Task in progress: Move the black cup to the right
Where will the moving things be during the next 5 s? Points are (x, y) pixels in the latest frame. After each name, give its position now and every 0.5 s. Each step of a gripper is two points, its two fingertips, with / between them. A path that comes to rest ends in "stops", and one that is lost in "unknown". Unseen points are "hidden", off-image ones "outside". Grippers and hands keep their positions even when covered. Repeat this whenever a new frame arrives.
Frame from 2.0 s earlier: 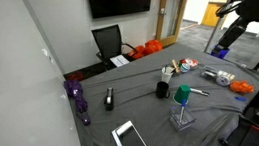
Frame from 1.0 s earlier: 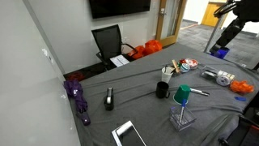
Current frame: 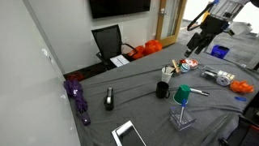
gripper: (196, 52)/(187, 55) (191, 55)/(181, 57) (189, 59)/(178, 61) (182, 70)/(171, 73) (177, 78)/(166, 82) (172, 85)/(162, 90) (172, 88)/(162, 93) (173, 88)/(163, 93) (173, 88)/(163, 93) (174, 91)/(164, 96) (171, 93)/(162, 98)

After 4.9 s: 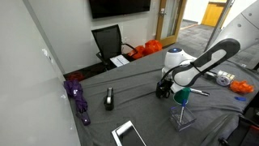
black mug: (163, 90) (162, 89) (162, 89) (162, 89) (161, 89) (162, 86) (165, 84) (172, 82) (175, 82) (176, 83) (181, 84)
gripper: (172, 93)/(162, 98) (169, 95)/(163, 98) (167, 97)/(165, 98) (167, 97)/(165, 98) (166, 97)/(164, 98) (166, 95)/(164, 96) (170, 93)/(168, 94) (178, 91)/(176, 92) (182, 91)/(180, 93) (182, 92)/(179, 93) (189, 93)/(186, 94)

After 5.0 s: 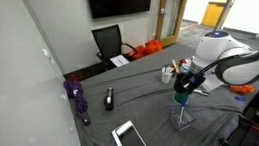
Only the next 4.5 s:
black mug: (181, 84) (191, 85) (195, 82) (201, 81) (203, 85) (201, 88) (199, 92) stops
gripper: (189, 93)/(186, 94) (200, 96)/(198, 97) (203, 91)/(201, 92) (209, 89)/(207, 90) (211, 93)/(210, 94) (208, 96)/(207, 97) (207, 100)/(205, 101) (206, 99)/(202, 103) (208, 96)/(202, 103) (207, 92)/(202, 98)

